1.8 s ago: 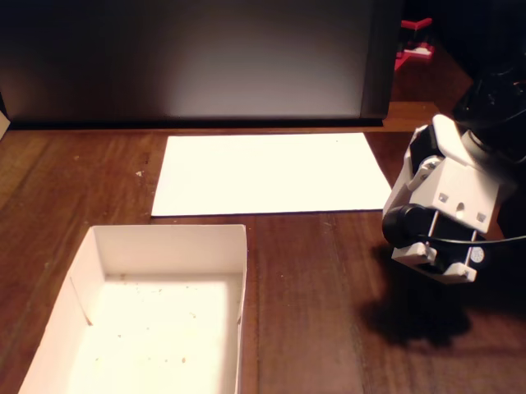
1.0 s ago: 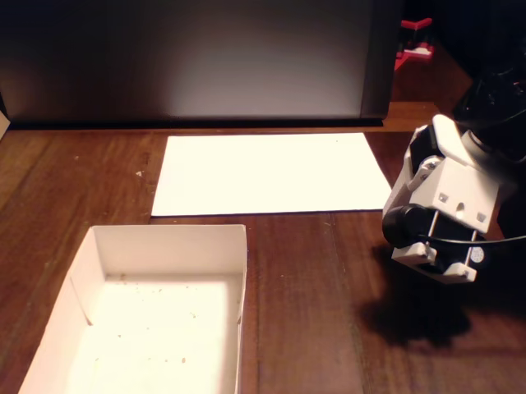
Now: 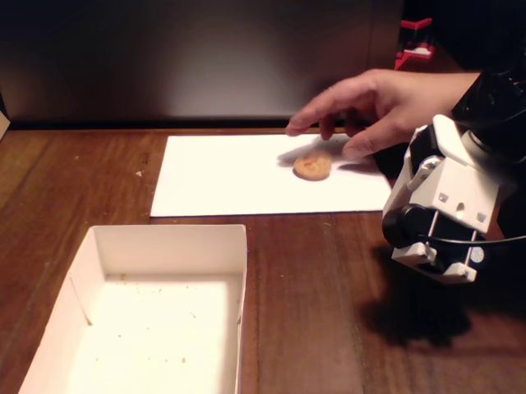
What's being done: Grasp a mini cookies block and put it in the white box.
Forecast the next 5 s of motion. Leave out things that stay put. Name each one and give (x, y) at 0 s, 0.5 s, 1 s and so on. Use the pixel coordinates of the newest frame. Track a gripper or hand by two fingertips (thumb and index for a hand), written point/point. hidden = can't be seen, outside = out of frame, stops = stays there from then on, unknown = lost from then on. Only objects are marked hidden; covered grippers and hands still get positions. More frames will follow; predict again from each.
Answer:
gripper: (403, 257)/(403, 257) (403, 257)/(403, 257) (403, 257)/(403, 257) (403, 257)/(403, 257) (403, 257)/(403, 257) (375, 245)/(375, 245) (357, 156)/(357, 156) (347, 112)/(346, 111) (349, 143)/(340, 137) (328, 153)/(309, 141) (329, 167)/(295, 147)

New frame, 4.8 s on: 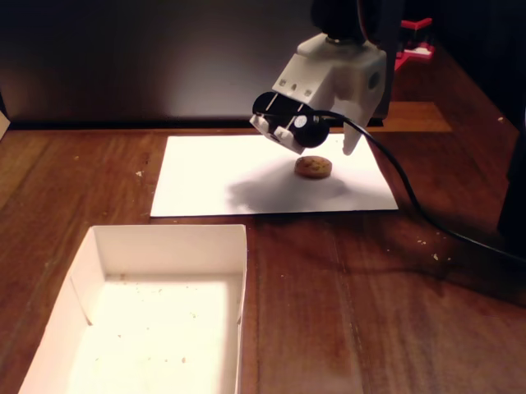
mini chocolate chip cookie: (313, 167) (313, 167) (313, 167) (313, 167) (313, 167) (314, 167) (315, 168) (313, 166) (300, 137) (284, 60) (249, 82)
gripper: (331, 165)/(304, 149) (331, 183)/(291, 163) (324, 185)/(287, 165) (325, 185)/(288, 166) (329, 192)/(292, 175) (327, 192)/(295, 176) (324, 189)/(301, 177) (322, 191)/(299, 179) (304, 161)/(278, 146) (283, 80)/(254, 57) (247, 70)/(208, 45)

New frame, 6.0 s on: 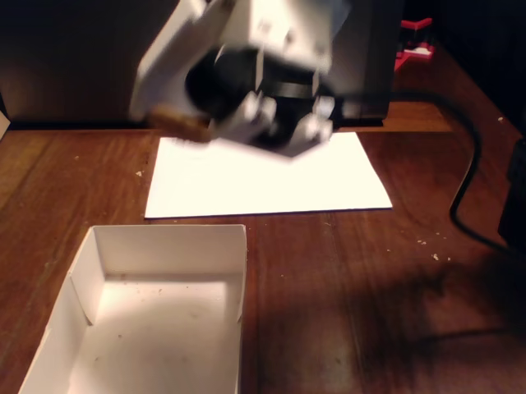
mini chocolate chip cookie: (179, 125) (164, 222) (164, 267) (172, 288) (187, 308) stops
gripper: (189, 156)/(134, 129) (172, 247)/(117, 229) (188, 315)/(130, 306) (181, 299)/(101, 284) (181, 300)/(142, 293) (190, 280)/(190, 280) (199, 191)/(199, 191) (230, 135)/(230, 135) (262, 120)/(262, 120) (292, 160)/(292, 160) (330, 180)/(330, 180)

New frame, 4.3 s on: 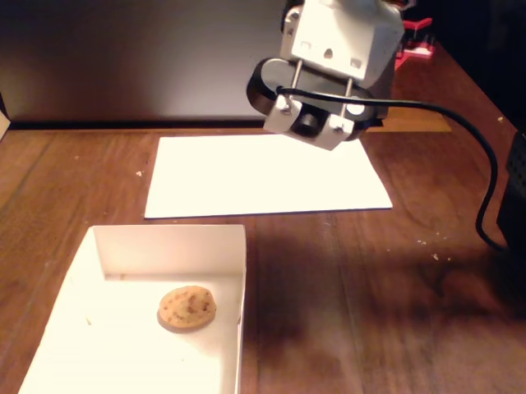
gripper: (280, 150)/(280, 150) (323, 180)/(323, 180) (344, 196)/(344, 196) (365, 225)/(365, 225) (379, 238)/(379, 238) (400, 250)/(398, 249) (403, 247)/(402, 247) stops

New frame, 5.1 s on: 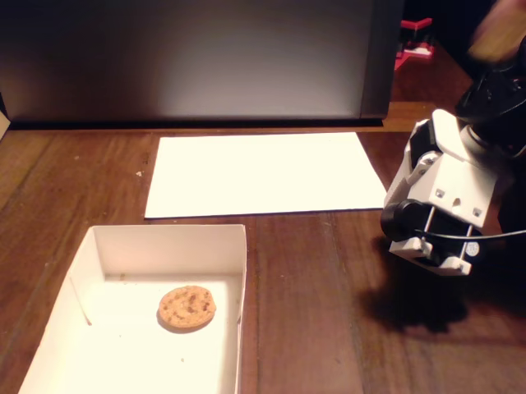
mini chocolate chip cookie: (498, 39) (313, 171) stops
human hand: (514, 47)/(480, 34) (405, 89)/(394, 69) outside outside outside outside outside outside outside outside outside
gripper: (403, 247)/(402, 247) (403, 246)/(402, 246) (403, 246)/(402, 246) (401, 246)/(401, 245) (357, 224)/(357, 224) (339, 130)/(338, 129) (332, 115)/(330, 114) (339, 132)/(336, 130) (330, 167)/(300, 151) (324, 174)/(286, 156) (330, 184)/(293, 167)

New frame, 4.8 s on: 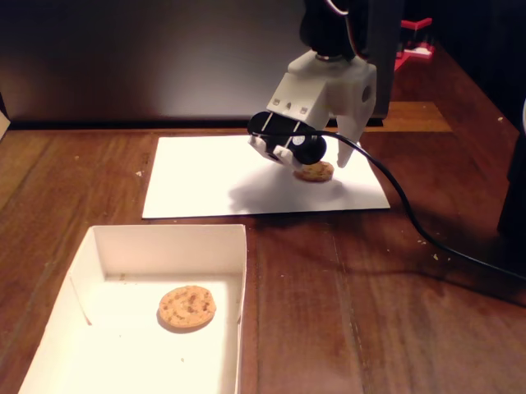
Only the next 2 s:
gripper: (328, 177)/(291, 159) (325, 183)/(289, 164) (321, 189)/(285, 171) (323, 195)/(288, 177) (322, 194)/(293, 178)

